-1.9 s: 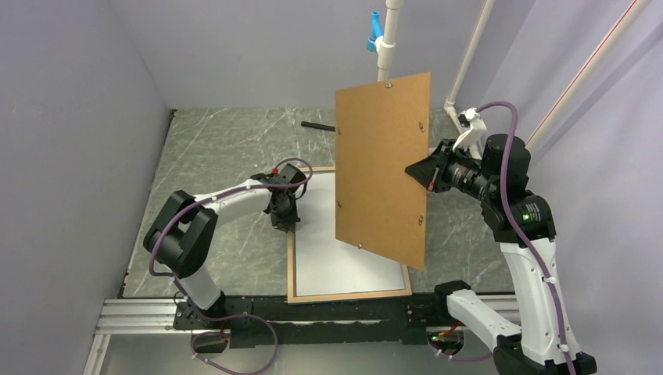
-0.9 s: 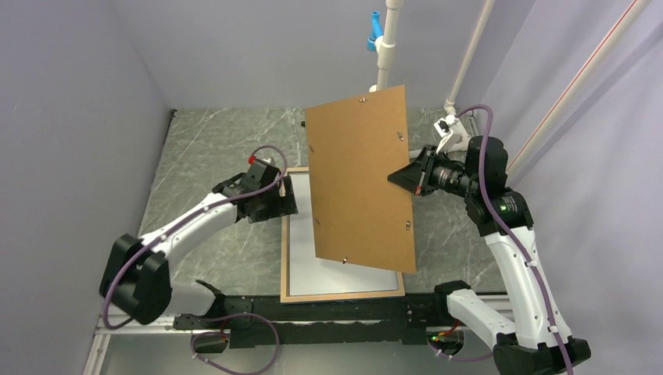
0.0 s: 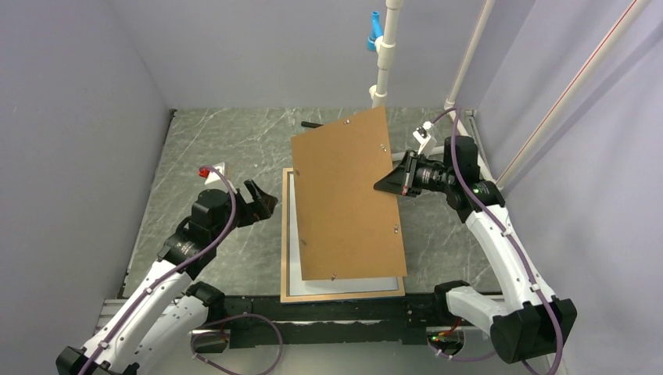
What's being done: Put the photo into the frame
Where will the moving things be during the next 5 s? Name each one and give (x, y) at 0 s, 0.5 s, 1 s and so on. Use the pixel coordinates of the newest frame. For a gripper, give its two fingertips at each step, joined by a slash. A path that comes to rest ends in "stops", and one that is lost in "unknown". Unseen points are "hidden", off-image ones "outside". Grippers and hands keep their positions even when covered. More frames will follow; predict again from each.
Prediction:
brown backing board: (346, 198) (341, 210) (339, 218) (337, 222) (335, 225) (335, 227) (335, 228) (336, 234) stops
robot's left gripper: (250, 205)/(275, 198) (253, 210)/(279, 202) (253, 212)/(280, 205) (255, 215)/(280, 209) (261, 224)/(286, 218) (277, 225)/(300, 218) (277, 224)/(300, 217) (279, 226)/(302, 220) stops
robot's right gripper: (375, 185)/(375, 185) (370, 192)/(370, 192) (367, 199)/(367, 199) (365, 204)/(365, 204) (363, 207)/(363, 207) (362, 210)/(362, 210) (363, 213)/(363, 213) (356, 225)/(370, 231) (350, 228)/(373, 231) (353, 228)/(378, 229) (353, 228)/(378, 228)

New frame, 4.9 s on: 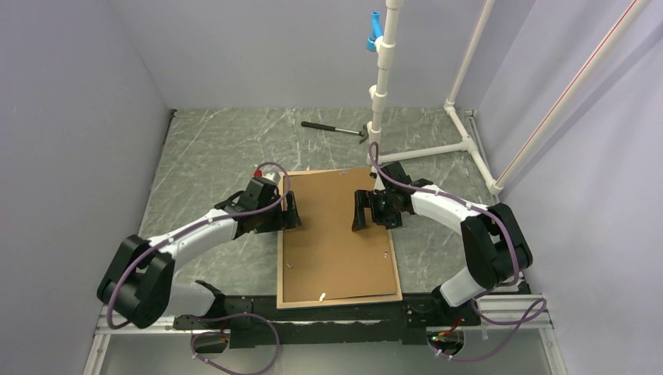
brown backing board: (337, 234) (337, 234) (337, 234) (336, 234) (334, 234) (332, 234) (330, 234) (327, 234) (324, 234) (320, 234) (318, 232)
wooden picture frame: (337, 236) (337, 236) (337, 236) (336, 236) (334, 236) (332, 236) (330, 236) (327, 236) (324, 236) (320, 235) (318, 233)
robot's left gripper: (275, 227)/(301, 223) (299, 239)/(319, 245) (336, 292)/(337, 293) (333, 301)/(333, 301) (322, 296)/(322, 296) (306, 287)/(306, 287) (329, 292)/(329, 292) (320, 295)/(320, 295) (314, 296)/(314, 296) (302, 293)/(302, 293) (293, 283)/(293, 283)

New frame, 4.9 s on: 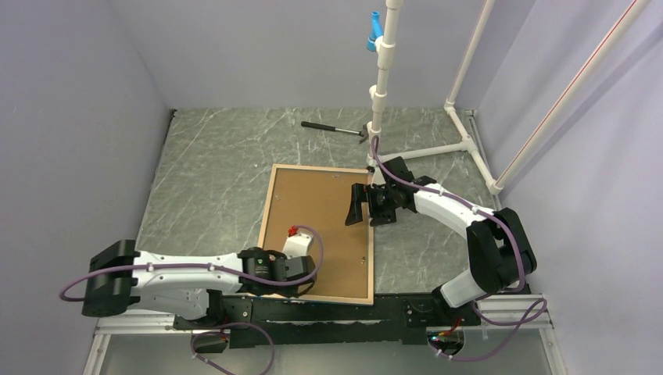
robot's left gripper: (294, 285)/(294, 285) (288, 279)/(291, 280) (296, 286)/(298, 287) (302, 286)/(303, 287) (289, 283)/(308, 292) (283, 281)/(298, 289) (291, 286)/(296, 288) (282, 259)/(306, 266) (258, 250)/(283, 247) (260, 257)/(282, 254) (269, 253)/(279, 252)
robot's right gripper: (347, 223)/(370, 224) (360, 235)/(385, 234) (371, 235)/(372, 235) (371, 235)/(373, 235) (371, 235)/(373, 235) (371, 235)/(373, 235) (371, 235)/(373, 235) (372, 235)/(373, 235) (378, 229)/(380, 229) stops

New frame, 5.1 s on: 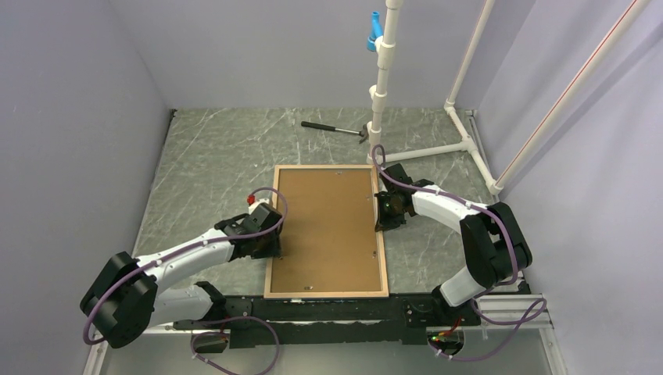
robot's right gripper: (379, 229)/(380, 229) (379, 229)/(381, 229) (379, 229)/(381, 229) (379, 229)/(381, 229) (379, 229)/(381, 229) (373, 227)/(386, 227) (371, 239)/(395, 238) (370, 256)/(391, 255) (379, 256)/(384, 256) (376, 253)/(385, 252) (370, 250)/(384, 250)

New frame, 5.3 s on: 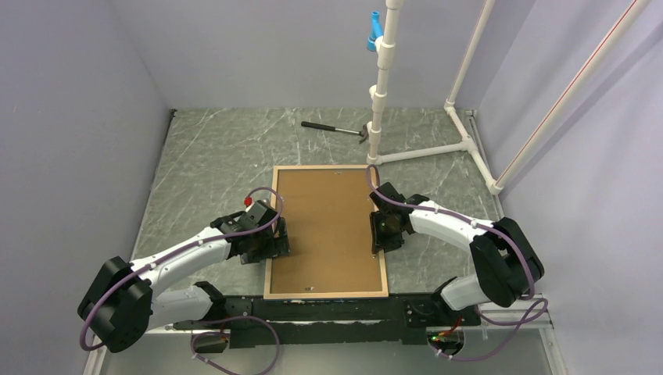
brown backing board: (325, 231) (324, 231) (324, 231) (324, 231) (324, 231) (326, 236) (331, 244) stops
wooden picture frame: (325, 231) (324, 231) (324, 231) (324, 231) (324, 231) (326, 236) (331, 244) stops
robot's left gripper: (260, 259)/(288, 253) (259, 260)/(288, 253) (256, 255)/(285, 248) (253, 233)/(279, 223) (261, 211)/(282, 203) (272, 220)/(291, 215) (271, 227)/(294, 220) (272, 226)/(292, 221) (268, 228)/(293, 221) (266, 216)/(288, 209) (272, 213)/(288, 209)
robot's right gripper: (374, 250)/(382, 250) (379, 250)/(381, 250) (368, 241)/(384, 241) (364, 226)/(390, 228) (356, 204)/(378, 206) (363, 209)/(378, 211) (361, 206)/(381, 206) (372, 203)/(378, 203) (376, 203)/(377, 202) (362, 204)/(384, 206) (361, 210)/(382, 213)

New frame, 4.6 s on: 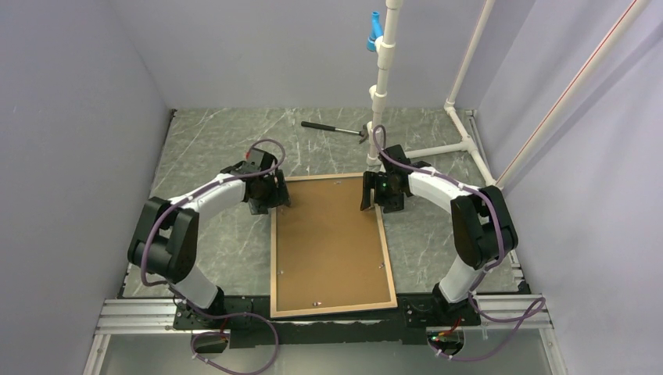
brown backing board: (330, 243) (332, 243) (334, 242) (333, 243) (332, 243) (326, 242) (299, 231) (312, 224) (324, 220) stops
wooden picture frame: (330, 243) (332, 243) (334, 242) (333, 243) (332, 243) (326, 242) (299, 231) (312, 224) (324, 220) stops
robot's left gripper: (268, 211)/(289, 205) (275, 212)/(281, 210) (278, 210)/(279, 210) (267, 220)/(286, 215) (280, 232)/(281, 232) (269, 235)/(270, 235) (247, 243)/(248, 243) (260, 245)/(260, 244) (268, 238)/(288, 217) (248, 216)/(274, 196) (237, 211)/(265, 195)
robot's right gripper: (362, 208)/(383, 211) (361, 210)/(382, 213) (362, 210)/(383, 212) (367, 206)/(391, 210) (371, 218)/(395, 222) (370, 215)/(396, 219) (370, 214)/(396, 219) (369, 226)/(396, 232) (362, 245)/(386, 249) (370, 261)/(394, 266) (371, 254)/(389, 258)

